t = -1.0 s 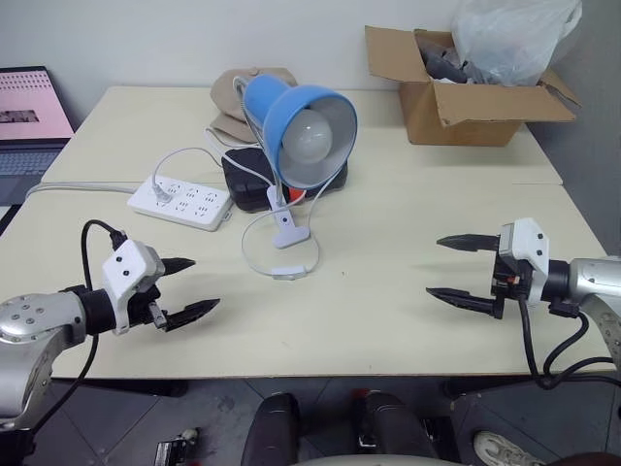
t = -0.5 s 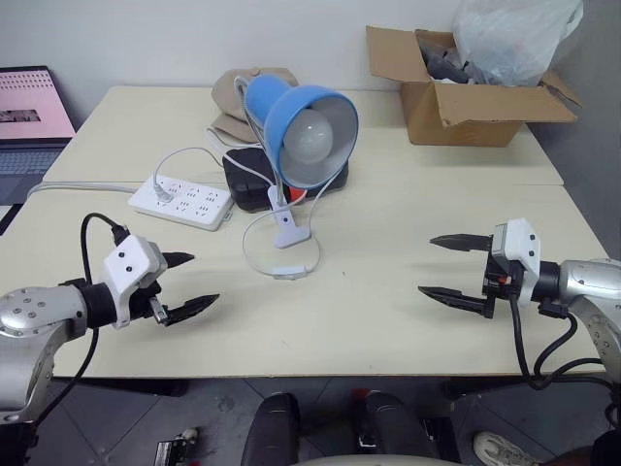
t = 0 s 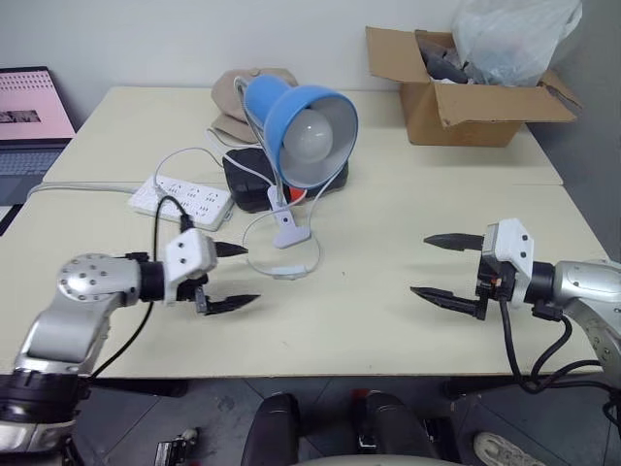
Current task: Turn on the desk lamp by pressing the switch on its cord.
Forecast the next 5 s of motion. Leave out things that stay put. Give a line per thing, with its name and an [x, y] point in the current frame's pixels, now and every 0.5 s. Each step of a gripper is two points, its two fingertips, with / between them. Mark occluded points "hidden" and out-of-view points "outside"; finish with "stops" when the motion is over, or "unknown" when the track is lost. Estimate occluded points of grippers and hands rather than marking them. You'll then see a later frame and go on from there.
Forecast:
white inline cord switch: [289, 273] [289, 272] [290, 271] [302, 274] [326, 276] [324, 274] [324, 275] [323, 277] [324, 276] [329, 271] [343, 268]
left gripper: [248, 250]/[260, 295] [268, 259]/[276, 292] [278, 264]/[283, 283] [294, 270]/[298, 283] [318, 270]/[321, 285] [316, 269]/[319, 283] [316, 270]/[319, 285] [316, 272]/[318, 285] [316, 271]/[319, 285] [322, 265]/[324, 278] [335, 260]/[336, 278]
right gripper: [423, 240]/[409, 288] [418, 243]/[402, 290] [417, 244]/[400, 290] [406, 242]/[389, 289] [354, 241]/[343, 289] [336, 250]/[326, 296] [330, 253]/[322, 293] [326, 268]/[324, 286] [325, 265]/[323, 287] [355, 244]/[347, 284] [399, 257]/[383, 297]

